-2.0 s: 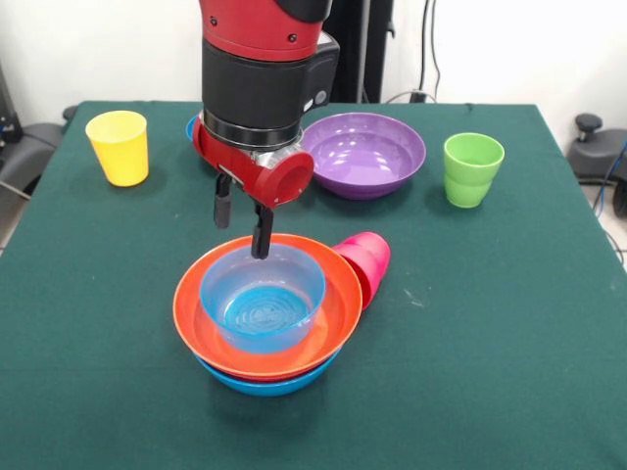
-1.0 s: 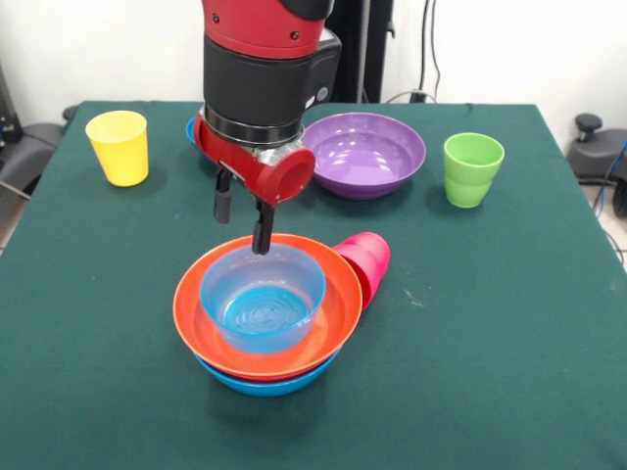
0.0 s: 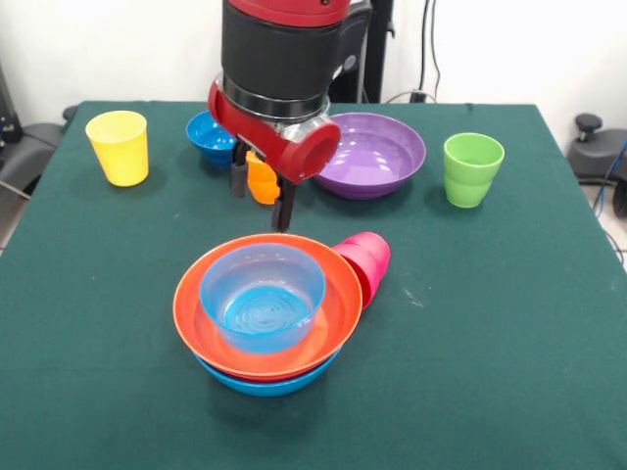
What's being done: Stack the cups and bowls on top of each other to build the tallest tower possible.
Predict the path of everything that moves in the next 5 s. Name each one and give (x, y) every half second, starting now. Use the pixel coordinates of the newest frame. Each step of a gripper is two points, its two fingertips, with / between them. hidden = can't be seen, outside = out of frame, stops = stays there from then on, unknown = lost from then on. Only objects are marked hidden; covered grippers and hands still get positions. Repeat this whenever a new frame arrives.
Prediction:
gripper: (275, 228)/(245, 202) (344, 207)/(309, 181) (449, 186)/(410, 161) (482, 165)/(443, 141) (499, 153)/(466, 128) (545, 149)/(514, 125) (534, 146)/(506, 122) (518, 160)/(490, 137) (504, 186)/(477, 164) (481, 204)/(457, 181) (470, 206)/(447, 183)

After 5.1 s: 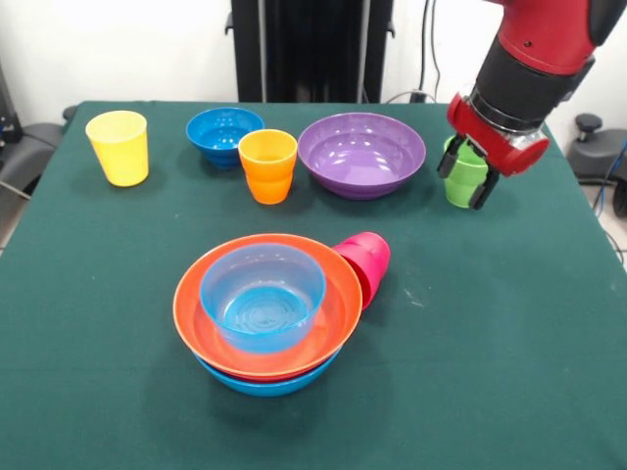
green plastic cup: (471, 169) (471, 169) (471, 169) (471, 169) (471, 169) (471, 169) (472, 170) (473, 172) (468, 166) (458, 157) (453, 153)
gripper: (470, 206)/(447, 182) (474, 192)/(451, 168) (496, 168)/(471, 145) (509, 157)/(485, 135) (518, 160)/(493, 139) (504, 177)/(480, 156) (490, 191)/(467, 170) (480, 195)/(459, 175) (479, 196)/(458, 176) (468, 189)/(458, 180) (460, 185)/(460, 185)

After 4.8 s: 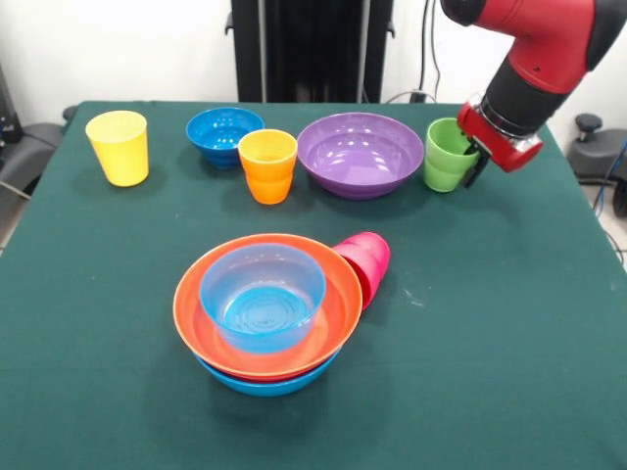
green plastic cup: (452, 154) (454, 151) (470, 132) (499, 103) (501, 102) (458, 98) (428, 93) (408, 100) (364, 115) (343, 124) (338, 130)
gripper: (461, 184)/(461, 184) (460, 184)/(460, 184) (483, 163)/(483, 163) (510, 139)/(510, 139) (510, 139)/(510, 139) (464, 138)/(464, 138) (441, 133)/(441, 133) (426, 138)/(426, 138) (381, 155)/(381, 155) (352, 164)/(352, 164) (351, 170)/(351, 170)

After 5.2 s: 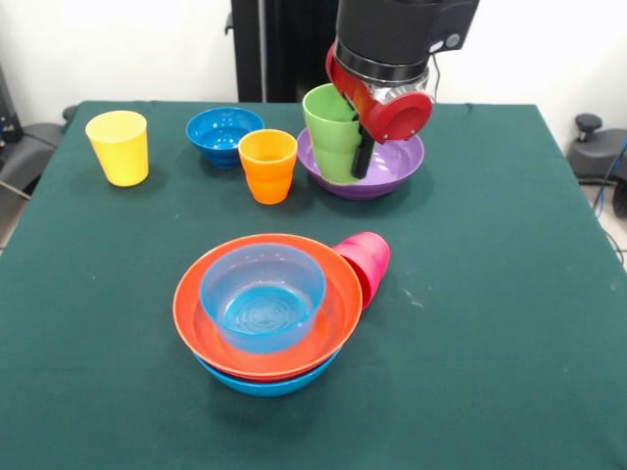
green plastic cup: (338, 132) (322, 145) (279, 148) (269, 153) (265, 170) (262, 190) (266, 208) (271, 222) (277, 222) (284, 186) (285, 148)
gripper: (352, 174)/(352, 174) (333, 188)/(333, 188) (291, 190)/(291, 190) (279, 194)/(279, 194) (277, 219)/(277, 219) (274, 233)/(274, 233) (282, 249)/(282, 249) (289, 265)/(289, 265) (292, 268)/(292, 268) (301, 213)/(301, 213) (299, 187)/(299, 187)

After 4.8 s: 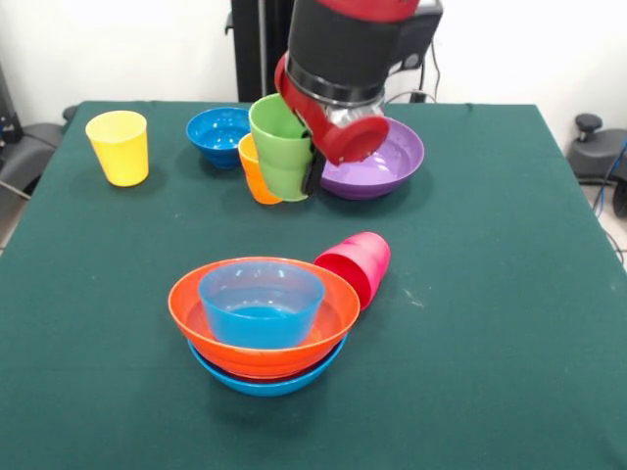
green plastic cup: (287, 146) (280, 154) (307, 177) (310, 188) (297, 198) (264, 204) (247, 209) (247, 222) (251, 241) (253, 248) (253, 259)
gripper: (301, 190)/(301, 190) (295, 200)/(295, 200) (321, 220)/(321, 220) (330, 230)/(330, 230) (318, 238)/(318, 238) (285, 245)/(285, 245) (261, 250)/(261, 250) (264, 263)/(264, 263) (268, 282)/(268, 282) (270, 286)/(270, 286) (270, 297)/(270, 297)

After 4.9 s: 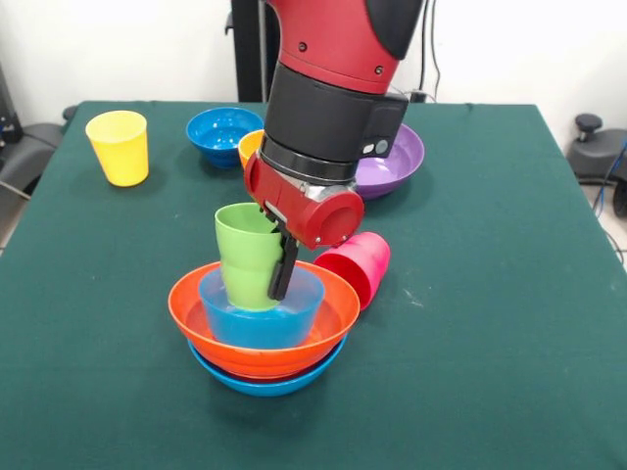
green plastic cup: (252, 255) (256, 275) (258, 283) stops
gripper: (270, 295)/(270, 295) (274, 314)/(274, 314) (276, 322)/(276, 322) stops

